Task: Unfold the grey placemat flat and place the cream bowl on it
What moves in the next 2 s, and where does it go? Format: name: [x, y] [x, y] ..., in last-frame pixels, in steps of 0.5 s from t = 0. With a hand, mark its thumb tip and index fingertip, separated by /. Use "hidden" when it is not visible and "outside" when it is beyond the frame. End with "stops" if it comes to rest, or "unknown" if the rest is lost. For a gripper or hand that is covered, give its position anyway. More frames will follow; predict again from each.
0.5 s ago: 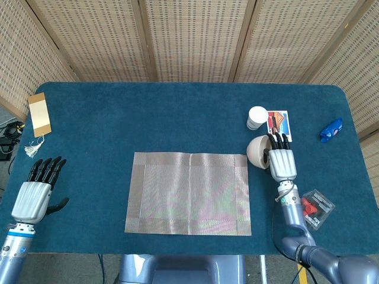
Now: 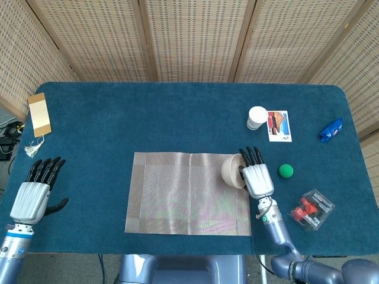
cream bowl: [235, 171] [218, 182] [208, 189] [202, 195] [201, 189]
right robot hand: [240, 168]/[240, 149] [224, 177]/[223, 159] [213, 179]/[211, 161] [235, 190]/[227, 164] [269, 193]/[267, 160]

